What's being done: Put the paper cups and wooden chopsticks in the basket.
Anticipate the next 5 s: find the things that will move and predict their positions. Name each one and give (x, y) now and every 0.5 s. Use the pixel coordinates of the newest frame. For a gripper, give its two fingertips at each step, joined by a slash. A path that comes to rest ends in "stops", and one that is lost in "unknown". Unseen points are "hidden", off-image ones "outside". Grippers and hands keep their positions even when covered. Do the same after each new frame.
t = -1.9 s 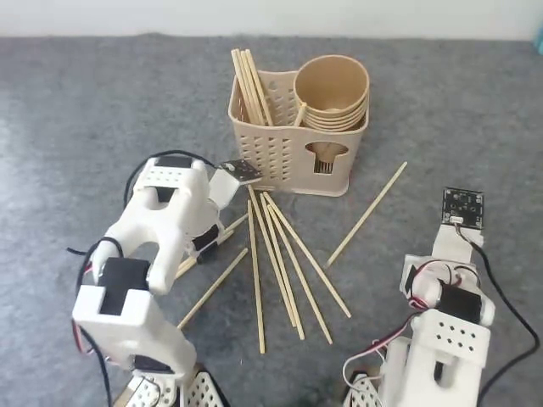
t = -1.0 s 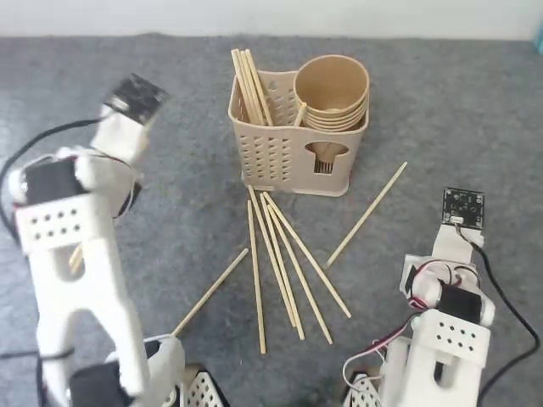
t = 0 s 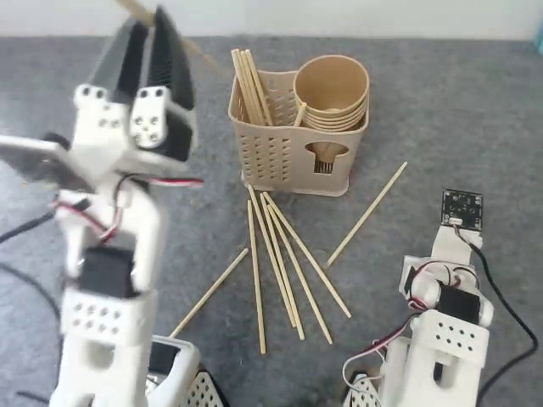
wooden chopstick: (161, 26) (215, 37) (250, 57) (256, 98) (257, 107) stops
wooden chopstick: (172, 35) (222, 46) (254, 70) (253, 104) (253, 110) stops
wooden chopstick: (207, 295) (207, 295) (207, 295) (207, 295) (207, 295) (207, 295) (208, 295) (209, 295) (207, 267) (205, 195) (202, 124)
left gripper: (140, 14)/(160, 8) (198, 22)/(215, 18) (237, 39)/(262, 36) (223, 84)/(271, 88) (201, 200)/(254, 205) (198, 263)/(235, 278) (203, 276)/(228, 292) (206, 283)/(222, 295) (204, 257)/(214, 264) (198, 181)/(210, 183) (192, 104)/(206, 102)

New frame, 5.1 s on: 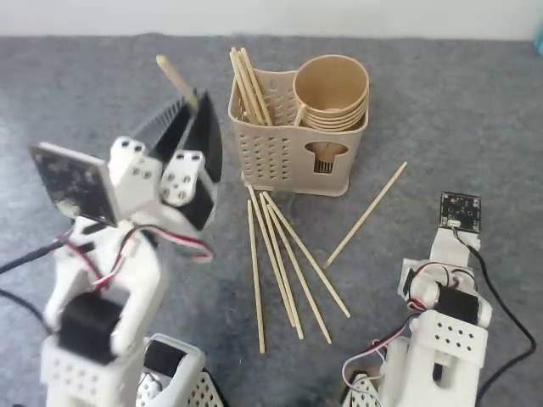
wooden chopstick: (202, 114) (228, 54) (244, 66) (254, 101) (263, 135) stops
wooden chopstick: (366, 215) (366, 215) (366, 215) (366, 215) (366, 215) (366, 215) (366, 215) (366, 215) (368, 215) (384, 218) (404, 175)
left gripper: (192, 93)/(205, 92) (213, 31)/(225, 30) (233, 41)/(243, 41) (184, 75)/(217, 69) (110, 108)/(175, 94) (116, 196)/(172, 178) (131, 219)/(178, 195) stops
right gripper: (424, 290)/(433, 292) (424, 290)/(433, 292) (424, 290)/(433, 292) (427, 289)/(436, 291) (431, 287)/(440, 289) (445, 245)/(459, 250) (426, 195)/(442, 205) (397, 168)/(420, 182) (385, 173)/(406, 187) (407, 180)/(419, 187) (427, 126)/(438, 130)

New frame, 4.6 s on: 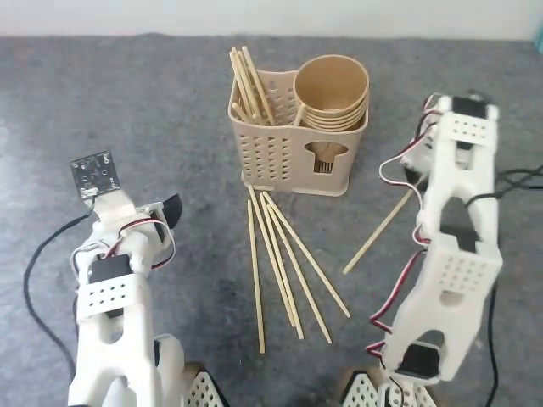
wooden chopstick: (389, 219) (410, 159) (431, 100) (375, 67) (343, 105) (347, 186) (376, 264) (353, 214) hidden hidden (300, 28)
right gripper: (413, 181)/(423, 187) (433, 106)/(444, 109) (452, 30)/(465, 31) (393, 6)/(408, 6) (356, 35)/(373, 34) (350, 124)/(367, 122) (379, 210)/(396, 207) (354, 178)/(372, 175) (324, 96)/(343, 94) (301, 16)/(320, 16) (314, 0)/(328, 0)

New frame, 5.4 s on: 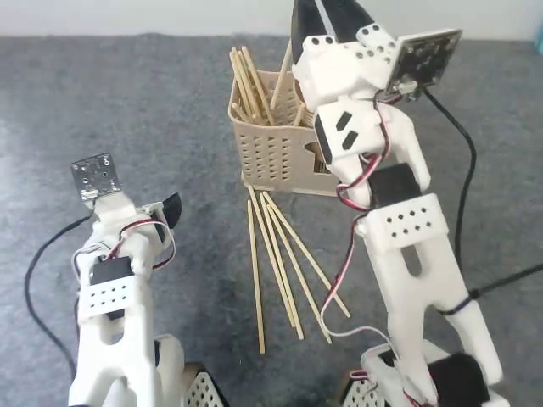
wooden chopstick: (289, 47) (285, 104) stops
wooden chopstick: (307, 254) (307, 254) (307, 254) (307, 254) (307, 254) (302, 257) (294, 261) (289, 254) (287, 260) (270, 251) (247, 202)
wooden chopstick: (300, 274) (300, 274) (300, 274) (300, 274) (300, 274) (298, 275) (295, 276) (294, 272) (291, 274) (278, 269) (258, 221)
right gripper: (301, 0)/(313, 0) (305, 0)/(332, 0) (321, 118)/(338, 118) (314, 221)/(331, 216) (299, 269)/(320, 260) (293, 275)/(312, 267) (290, 274)/(302, 269) (288, 270)/(299, 265) (283, 274)/(294, 269) (269, 263)/(280, 257) (249, 216)/(261, 209)

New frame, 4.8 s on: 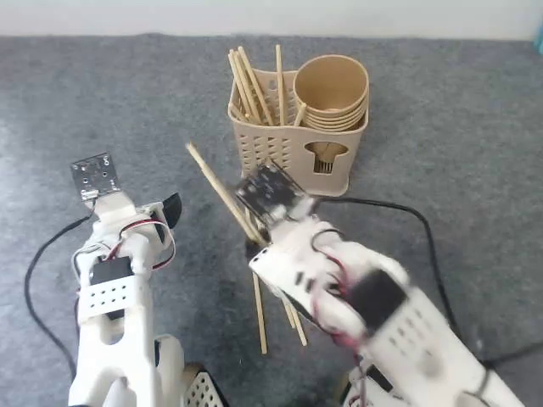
wooden chopstick: (244, 225) (250, 168) (255, 112) (260, 56) (278, 98) (295, 103) stops
wooden chopstick: (257, 244) (259, 186) (262, 128) (264, 70) (272, 110) (274, 129) (274, 129) (274, 129) (274, 129) (274, 128) (272, 125)
wooden chopstick: (255, 277) (255, 277) (255, 277) (255, 277) (255, 277) (255, 277) (255, 277) (255, 277) (255, 277) (255, 277) (241, 280)
left gripper: (132, 220)/(178, 193) (132, 220)/(178, 193) (132, 220)/(178, 193) (132, 220)/(178, 193) (132, 220)/(178, 193) (132, 220)/(178, 193) (132, 220)/(178, 193) (150, 220)/(201, 208) (184, 238)/(228, 237) (223, 247)/(259, 250) (231, 244)/(249, 246)
right gripper: (249, 242)/(260, 235) (249, 177)/(262, 171) (249, 113)/(263, 107) (249, 48)/(264, 42) (253, 51)/(277, 36) (279, 65)/(305, 55) (353, 170)/(380, 163) (386, 234)/(413, 232) (390, 246)/(416, 246) stops

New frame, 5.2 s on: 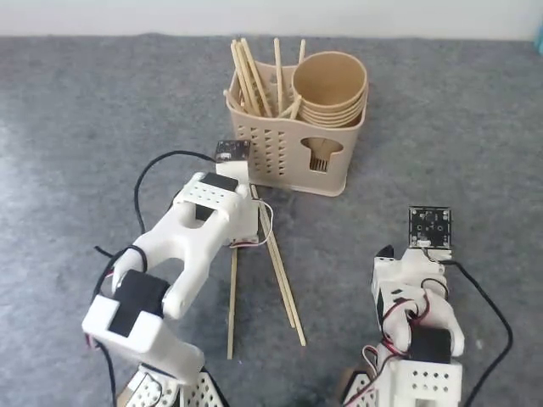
wooden chopstick: (233, 281) (230, 281) (173, 216) (177, 119) (207, 60) (250, 36) (264, 72) (262, 127) stops
left gripper: (231, 242)/(240, 243) (229, 237)/(238, 238) (160, 172)/(171, 170) (159, 87)/(170, 84) (183, 32)/(197, 27) (230, 5)/(243, 5) (248, 28)/(272, 30) (225, 74)/(296, 86) (200, 201)/(273, 199) (220, 230)/(270, 226) (249, 239)/(296, 237)

